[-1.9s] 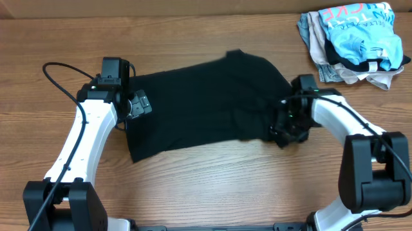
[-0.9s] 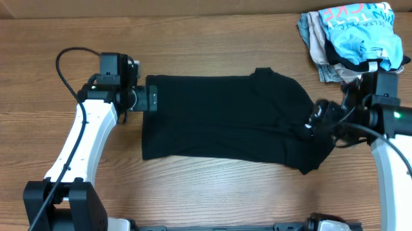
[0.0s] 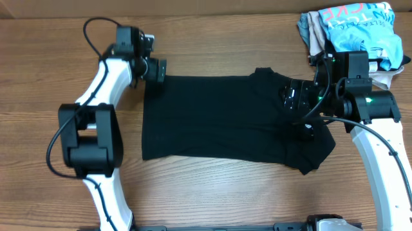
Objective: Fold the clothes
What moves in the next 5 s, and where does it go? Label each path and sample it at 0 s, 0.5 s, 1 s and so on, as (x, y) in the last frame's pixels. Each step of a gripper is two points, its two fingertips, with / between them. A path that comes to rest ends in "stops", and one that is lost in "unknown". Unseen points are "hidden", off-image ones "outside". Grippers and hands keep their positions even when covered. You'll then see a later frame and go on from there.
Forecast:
robot's left gripper: (137, 65)/(163, 68) (143, 69)/(166, 68) (144, 74)/(167, 73) (148, 72)/(164, 72) (154, 79)/(165, 80) (148, 91)/(148, 91) (150, 87)/(151, 87) stops
robot's right gripper: (280, 97)/(309, 97) (280, 96)/(309, 96) (283, 97)/(312, 97) (281, 98)/(310, 98) (281, 98)/(309, 98) (282, 83)/(304, 84) (274, 69)/(296, 71) (280, 77)/(300, 80) (283, 84)/(292, 85) (287, 81)/(287, 81) (268, 125)/(270, 125)

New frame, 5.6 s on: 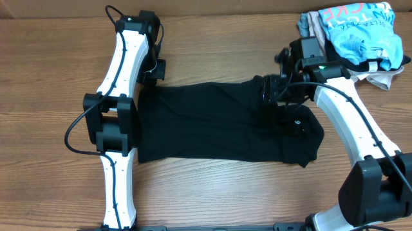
black t-shirt: (227, 123) (226, 123) (224, 125) (220, 128) (216, 131) (215, 131) (215, 131) (215, 131) (217, 128) (212, 106) (211, 101)
robot's left gripper: (152, 84)/(153, 84) (152, 83)/(153, 83) (152, 83)/(153, 83) (153, 83)/(153, 83) (153, 82)/(153, 82) (153, 80)/(154, 80) (153, 80)/(153, 80) (153, 81)/(153, 81) (152, 81)/(152, 81) (141, 39)/(142, 39) (142, 42)/(142, 42)
robot's right gripper: (260, 94)/(278, 94) (253, 80)/(272, 80) (263, 84)/(264, 84) (268, 88)/(268, 88) (242, 158)/(251, 156) (238, 143)/(258, 139) (238, 140)/(253, 137) (253, 139)/(253, 139) (256, 129)/(256, 129) (288, 60)/(288, 60) (281, 51)/(289, 52)

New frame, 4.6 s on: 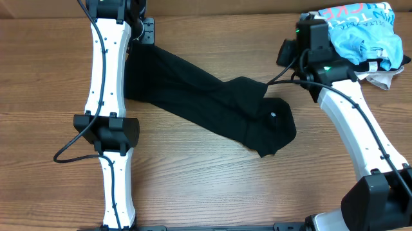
black t-shirt: (211, 100) (211, 101) (211, 101) (211, 101) (212, 101) (216, 97) (224, 85) (220, 80) (222, 90) (223, 94) (222, 94)
robot's left gripper: (141, 39)/(142, 39) (142, 44)/(142, 44) (142, 47)/(143, 47) (142, 47)/(143, 47) (142, 47)/(143, 47) (140, 55)/(140, 55) (140, 38)/(140, 38) (140, 22)/(140, 22) (139, 49)/(140, 49) (126, 67)/(154, 69) (116, 64)/(144, 66)
robot's right gripper: (293, 50)/(293, 50) (272, 56)/(286, 57) (254, 80)/(270, 82) (251, 88)/(260, 90) (254, 78)/(255, 79) (281, 65)/(281, 65) (303, 33)/(303, 33) (303, 47)/(303, 47) (289, 79)/(289, 79) (264, 113)/(280, 114) (258, 107)/(282, 109)

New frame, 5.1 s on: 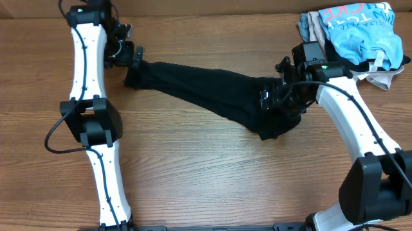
black t-shirt: (222, 94) (222, 94) (223, 94) (212, 99) (216, 100) (222, 100) (227, 101) (232, 101) (240, 101) (248, 101) (256, 100)
robot's left gripper: (116, 62)/(143, 64) (122, 63)/(147, 67) (135, 78)/(142, 79) (123, 92)/(123, 92) (134, 78)/(134, 78) (207, 80)/(208, 80) (212, 79)/(238, 92) (184, 44)/(215, 53) (169, 42)/(201, 49) (167, 48)/(198, 55) (145, 48)/(177, 53)
robot's right gripper: (257, 107)/(282, 108) (258, 112)/(283, 112) (259, 112)/(283, 113) (263, 99)/(279, 98) (267, 97)/(280, 97) (278, 97)/(295, 99) (276, 95)/(298, 98) (269, 104)/(289, 109) (257, 103)/(270, 110) (258, 103)/(258, 103) (298, 98)/(298, 98)

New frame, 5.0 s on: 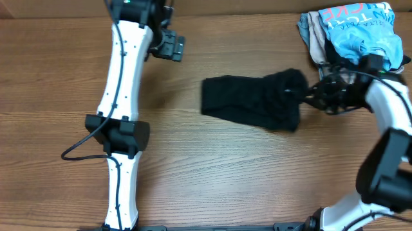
black t-shirt: (256, 100) (251, 98) (246, 96) (241, 95) (241, 95) (241, 95) (238, 95) (236, 95) stops
robot's left gripper: (145, 48)/(177, 53) (130, 48)/(163, 51) (131, 49)/(163, 52) (134, 54)/(165, 57) stops
robot's right gripper: (298, 98)/(298, 98) (277, 79)/(278, 79) (204, 99)/(216, 97) (226, 73)/(248, 72) (258, 81)/(285, 84) (254, 76)/(255, 76) (213, 81)/(226, 79) (214, 94)/(241, 93) (216, 110)/(245, 113) (222, 112)/(245, 118) (229, 112)/(233, 113)

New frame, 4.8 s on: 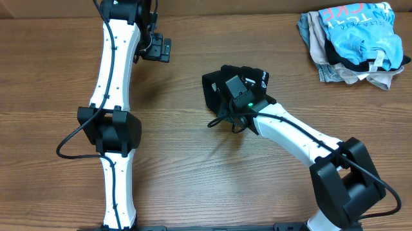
black t-shirt: (236, 95) (231, 99) (224, 101) (217, 97) (217, 97) (217, 98) (215, 99) (220, 102) (223, 101) (225, 98) (227, 96)
robot's right gripper: (226, 111)/(237, 114) (221, 110)/(221, 110) (211, 118)/(211, 118) (186, 85)/(207, 85) (208, 94)/(236, 97) (231, 96)/(234, 95) (224, 105)/(248, 97) (231, 107)/(259, 101) (231, 105)/(257, 94) (225, 127)/(246, 110) (232, 112)/(259, 114)

